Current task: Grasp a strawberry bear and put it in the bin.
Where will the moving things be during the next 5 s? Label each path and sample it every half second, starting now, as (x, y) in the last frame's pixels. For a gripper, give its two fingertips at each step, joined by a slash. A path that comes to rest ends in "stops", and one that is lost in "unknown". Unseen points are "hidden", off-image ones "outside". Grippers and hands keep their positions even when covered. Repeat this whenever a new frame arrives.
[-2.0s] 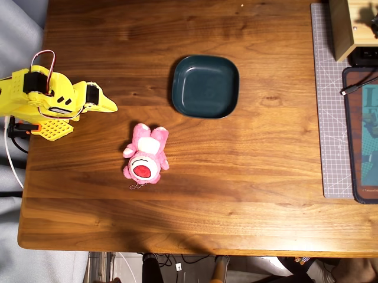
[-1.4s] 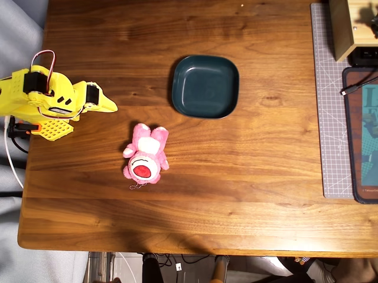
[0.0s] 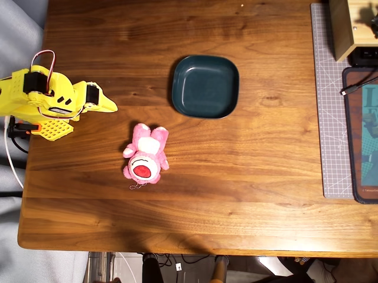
yellow robot gripper: (117, 109)/(115, 111) (117, 109)/(115, 111) (117, 109)/(115, 111) (117, 109)/(115, 111) (116, 116)/(114, 117) (132, 116)/(119, 119) (158, 131)/(131, 130) (166, 139)/(135, 136) (168, 144)/(135, 140) (170, 149)/(136, 144) (169, 152)/(136, 145)

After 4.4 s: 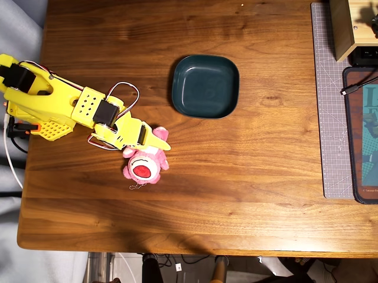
pink plush bear: (146, 154) (146, 155) (147, 156) (148, 156) (141, 154) (154, 114) (174, 67) (195, 58) (201, 60) (209, 66) (206, 80)
yellow robot gripper: (170, 149)/(136, 143) (169, 152)/(136, 145) (168, 154)/(137, 146) (167, 157)/(137, 148) (151, 153)/(137, 148) (161, 111)/(147, 110) (177, 61)/(165, 65) (199, 52)/(186, 57) (206, 54)/(192, 60) (217, 62)/(199, 67) (218, 63)/(195, 70)

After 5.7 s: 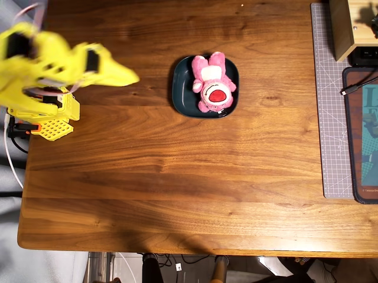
yellow robot gripper: (139, 79)/(135, 81) (119, 103)/(116, 105) (118, 110)/(116, 112) stops

